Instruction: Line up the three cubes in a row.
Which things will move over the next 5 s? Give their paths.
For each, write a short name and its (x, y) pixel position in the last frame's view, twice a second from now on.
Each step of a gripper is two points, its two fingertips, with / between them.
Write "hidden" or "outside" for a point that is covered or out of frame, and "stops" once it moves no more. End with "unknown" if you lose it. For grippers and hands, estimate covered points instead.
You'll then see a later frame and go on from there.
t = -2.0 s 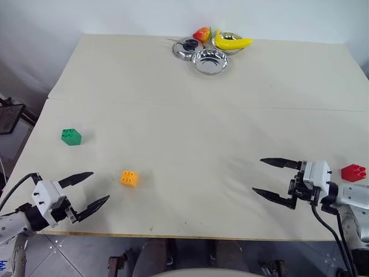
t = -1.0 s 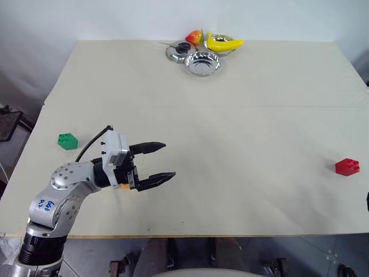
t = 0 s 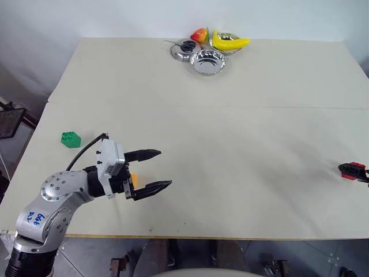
red toy block: (353, 171) (332, 158) (254, 154) (249, 149) (251, 149) (253, 150) (253, 151) (253, 151) (256, 152) stops
green toy block: (71, 140) (68, 141) (66, 140) (62, 143) (64, 141) (66, 140) (66, 140) (66, 140) (96, 114) (152, 128) (208, 143)
left gripper: (161, 152)/(172, 181) (161, 146)/(172, 176) (148, 152)/(159, 178) (142, 147)/(154, 173) (91, 154)/(112, 170) (28, 165)/(58, 165) (22, 147)/(52, 139) (58, 143)/(78, 138) (88, 107)/(103, 113) (149, 120)/(159, 129) (209, 134)/(214, 146)
right gripper: (341, 166)/(338, 168) (324, 154)/(321, 158) (252, 146)/(251, 161) (244, 134)/(248, 153) (242, 124)/(244, 152) (241, 128)/(236, 158) (247, 133)/(239, 163) (244, 136)/(239, 167) (262, 137)/(252, 167) (287, 147)/(273, 178) (311, 158)/(293, 189)

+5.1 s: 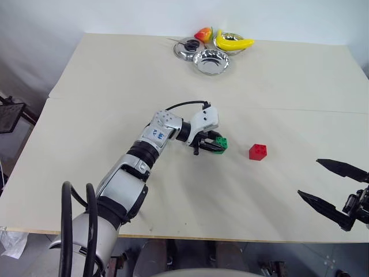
red toy block: (258, 152) (257, 152) (258, 152) (254, 151) (254, 151) (253, 150) (250, 149) (253, 151) stops
green toy block: (220, 145) (218, 146) (217, 148) (212, 148) stops
orange toy block: hidden hidden hidden hidden (127, 179) (126, 180) (124, 181) (150, 166) (176, 148) (177, 146) (176, 145)
left gripper: (221, 137)/(225, 149) (224, 134)/(225, 151) (229, 130)/(228, 153) (197, 104)/(197, 134) (105, 138)/(116, 161) (93, 174)/(104, 193) (131, 172)/(134, 193) (154, 158)/(157, 174) (178, 140)/(180, 155) (180, 137)/(181, 155) (176, 131)/(175, 152)
right gripper: (316, 160)/(298, 191) (316, 168)/(299, 198) (316, 165)/(298, 194) (283, 153)/(272, 184) (243, 152)/(241, 187) (239, 160)/(240, 195) (264, 172)/(262, 204) (276, 176)/(270, 207) (288, 178)/(278, 208) (288, 175)/(275, 204) (291, 170)/(276, 199)

